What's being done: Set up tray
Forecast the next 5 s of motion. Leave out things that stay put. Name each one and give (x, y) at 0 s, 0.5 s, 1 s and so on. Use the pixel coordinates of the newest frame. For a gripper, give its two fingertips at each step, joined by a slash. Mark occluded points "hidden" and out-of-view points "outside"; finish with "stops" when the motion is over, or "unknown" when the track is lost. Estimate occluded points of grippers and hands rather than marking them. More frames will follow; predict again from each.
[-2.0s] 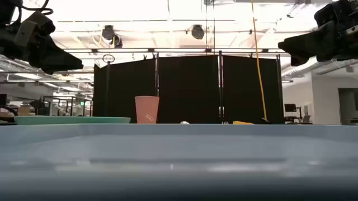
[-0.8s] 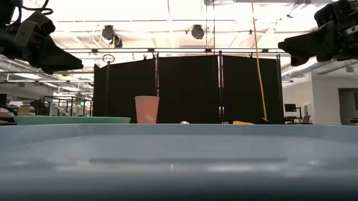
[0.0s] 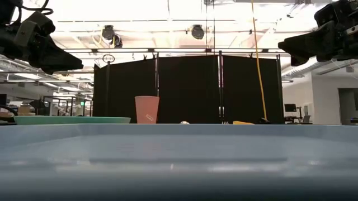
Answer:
robot's left gripper: (89, 60)/(88, 56) (89, 60)/(88, 56) (89, 60)/(88, 56) (89, 60)/(88, 56) (89, 60)/(88, 56) (89, 61)/(89, 57) (94, 55)/(96, 49) (124, 66)/(127, 64) (140, 87)/(142, 86) (135, 83)/(139, 82) (135, 97)/(143, 96)
robot's right gripper: (286, 45)/(281, 48) (286, 45)/(281, 48) (286, 45)/(281, 48) (286, 45)/(281, 48) (286, 45)/(281, 48) (286, 45)/(281, 47) (282, 47)/(278, 49) (272, 57)/(272, 58) stops

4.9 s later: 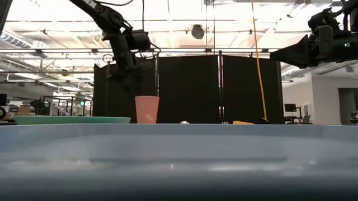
pink cup: (147, 113) (147, 113) (151, 104) (135, 100) (118, 95) (112, 96) (116, 97) (116, 99) stops
robot's left gripper: (135, 94)/(143, 92) (140, 100)/(146, 99) (150, 87)/(150, 87) (142, 44)/(142, 44) (127, 71)/(127, 71) (122, 78)/(122, 78) (126, 79)/(126, 79) (122, 86)/(123, 86) (123, 88)/(127, 86) (109, 56)/(113, 52) (64, 87)/(66, 89)

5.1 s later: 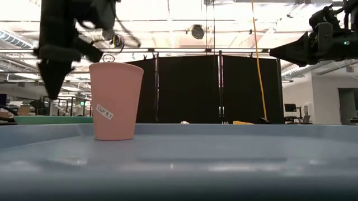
pink cup: (115, 100) (115, 100) (115, 100) (115, 100) (115, 100) (115, 100) (115, 100) (115, 100) (115, 100) (112, 100) (107, 100)
green plate: (72, 122) (74, 122) (75, 122) (77, 122) (79, 122) (77, 122) (80, 107) (130, 53) (184, 33) (212, 33) (236, 33)
robot's left gripper: (55, 95)/(57, 97) (61, 110)/(60, 112) (58, 116)/(58, 118) (76, 116)/(79, 117) (81, 116)/(82, 118) (80, 125)/(81, 126) (97, 100)/(97, 100) (149, 23)/(149, 23) outside outside outside

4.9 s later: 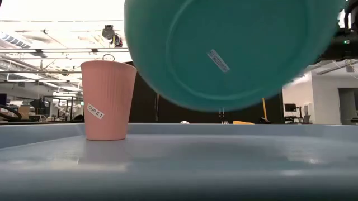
pink cup: (107, 100) (107, 100) (107, 100) (107, 100) (107, 100) (107, 100) (107, 100) (105, 100) (100, 100) hidden hidden
green plate: (235, 29) (241, 49) (240, 53) (239, 58) (233, 62) (221, 65) (208, 66) (194, 63) (159, 60) (152, 66) (157, 111)
robot's left gripper: outside outside outside outside (192, 49)/(189, 45) (181, 49)/(174, 34) (171, 54)/(163, 36) (142, 55)/(129, 34) (108, 32)/(87, 0) (83, 36)/outside (100, 13)/outside

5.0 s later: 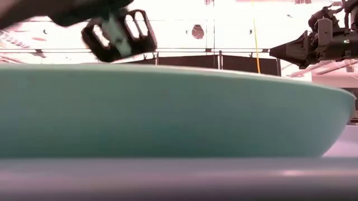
robot's left gripper: (100, 13)/outside outside (102, 50)/(101, 49) (106, 58)/(105, 57) (105, 60)/(104, 59) (100, 71)/(98, 71) (100, 72)/(99, 72) (15, 58)/(11, 54) (11, 58)/(21, 59) outside/(6, 58) outside

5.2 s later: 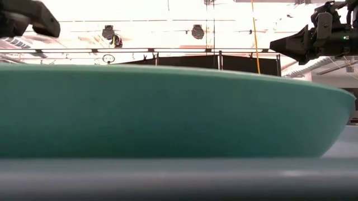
green plate: (157, 111) (157, 111) (157, 111) (157, 111) (157, 111) (157, 111) (157, 111) (159, 111) (168, 111) stops
light blue bowl: hidden hidden hidden hidden hidden hidden hidden (12, 78) (30, 39) (56, 33) (83, 38)
robot's left gripper: outside outside outside/(5, 73) outside/(19, 68) (7, 66)/(26, 64) (10, 72)/(28, 69) (11, 94)/(27, 91) (45, 80)/(46, 80) (71, 2)/(72, 1) outside outside

